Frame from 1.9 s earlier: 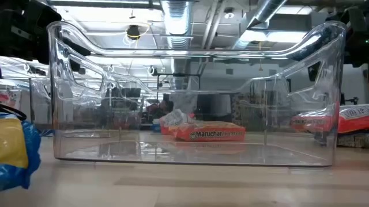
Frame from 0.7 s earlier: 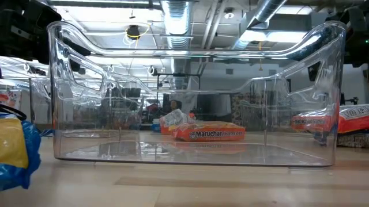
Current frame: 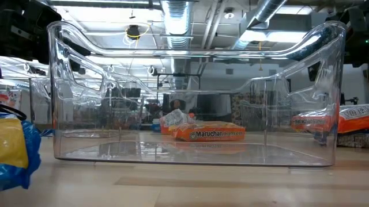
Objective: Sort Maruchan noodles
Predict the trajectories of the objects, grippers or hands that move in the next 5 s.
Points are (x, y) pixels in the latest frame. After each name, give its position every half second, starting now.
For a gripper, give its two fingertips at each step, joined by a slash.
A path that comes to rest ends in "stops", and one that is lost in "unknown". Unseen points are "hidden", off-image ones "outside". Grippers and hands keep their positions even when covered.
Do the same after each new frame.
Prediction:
orange Maruchan ramen packet: (178, 122) (178, 122) (178, 122) (178, 122) (178, 122) (178, 122) (178, 122) (179, 125) (152, 104) (125, 82) (103, 75)
robot's left gripper: (89, 53)/(89, 53) (89, 53)/(89, 53) (90, 52)/(90, 52) (105, 40)/(105, 39) (156, 60)/(157, 57) (186, 99)/(182, 104) (180, 110)/(173, 114) (182, 121)/(176, 126) (189, 73)/(189, 73) (136, 20)/(136, 20) (98, 70)/(98, 70)

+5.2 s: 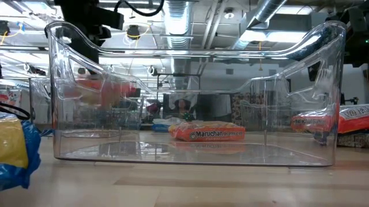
orange Maruchan ramen packet: (101, 93) (98, 120) stops
orange Maruchan ramen packet: hidden hidden hidden hidden hidden hidden hidden (18, 106) (48, 35) (97, 59) (88, 106)
robot's left gripper: (99, 72)/(97, 73) (83, 28)/(70, 11) outside outside outside outside outside outside outside (94, 45)/(94, 45) (91, 48)/(84, 51)

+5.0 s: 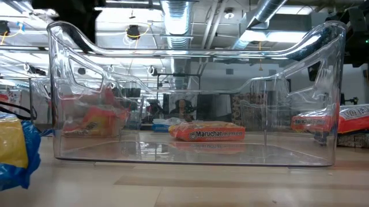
orange Maruchan ramen packet: (88, 106) (85, 113) stops
orange Maruchan ramen packet: hidden hidden hidden hidden hidden (9, 62) (71, 49) (111, 56) (119, 60) (132, 53) (163, 36)
robot's left gripper: (91, 48)/(84, 51) outside outside outside outside (1, 45)/(1, 45) (102, 13)/(102, 13) (119, 44)/(119, 44) (126, 43)/(126, 43) (136, 36)/(136, 36) (171, 6)/(171, 6)

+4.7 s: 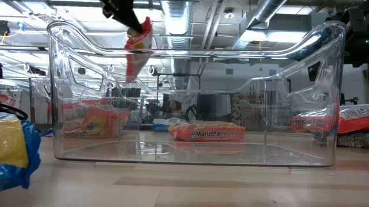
orange Maruchan ramen packet: (138, 49) (179, 28) (212, 39) (246, 50) (260, 73) (272, 110) (280, 127) stops
robot's left gripper: (145, 29)/(145, 29) (177, 10)/(177, 10) (199, 29)/(199, 29) (248, 35)/(248, 35) (261, 63)/(261, 63) (257, 66)/(262, 64) (240, 29)/(244, 20) (244, 12)/(245, 3) (179, 9)/(178, 1) (128, 6)/outside (126, 14)/(124, 7)
robot's right gripper: (286, 55)/(286, 56) (286, 55)/(286, 56) (286, 55)/(286, 56) (286, 54)/(286, 56) (286, 54)/(286, 56) (286, 53)/(286, 55) (286, 52)/(286, 54) (286, 50)/(286, 51) (286, 43)/(285, 46) (282, 30)/(280, 48) (342, 79)/(356, 86)

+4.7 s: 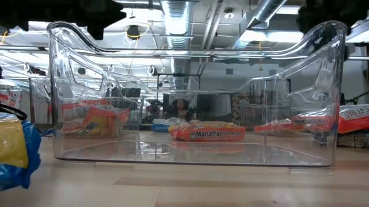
orange Maruchan ramen packet: (336, 120) (336, 120) (337, 121) (337, 121) (338, 121) (338, 121) (338, 121) (338, 121) (338, 121) (341, 118) (327, 113)
robot's right gripper: (298, 52)/(304, 67) (346, 88)/(359, 93) (344, 112)/(356, 109) (350, 114)/(350, 113) (327, 79)/(328, 79) (327, 86)/(325, 89) (363, 102)/(351, 95) (352, 96)/(359, 97) (331, 101)/(345, 102) (329, 119)/(341, 116) (333, 117)/(333, 117)

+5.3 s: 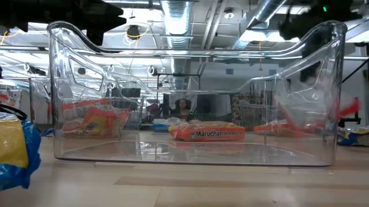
orange Maruchan ramen packet: (316, 109) (294, 123) (280, 131) (280, 131) (277, 112) (278, 74) (296, 111) (300, 123) stops
robot's right gripper: (303, 81)/(303, 81) (275, 48)/(275, 48) (274, 91)/(281, 93) (277, 133)/(284, 127) (282, 126)/(283, 126) (271, 63)/(271, 63) (283, 73)/(289, 71) (248, 46)/(256, 50) (205, 85)/(210, 92) (205, 130)/(211, 128) (215, 131)/(215, 130)

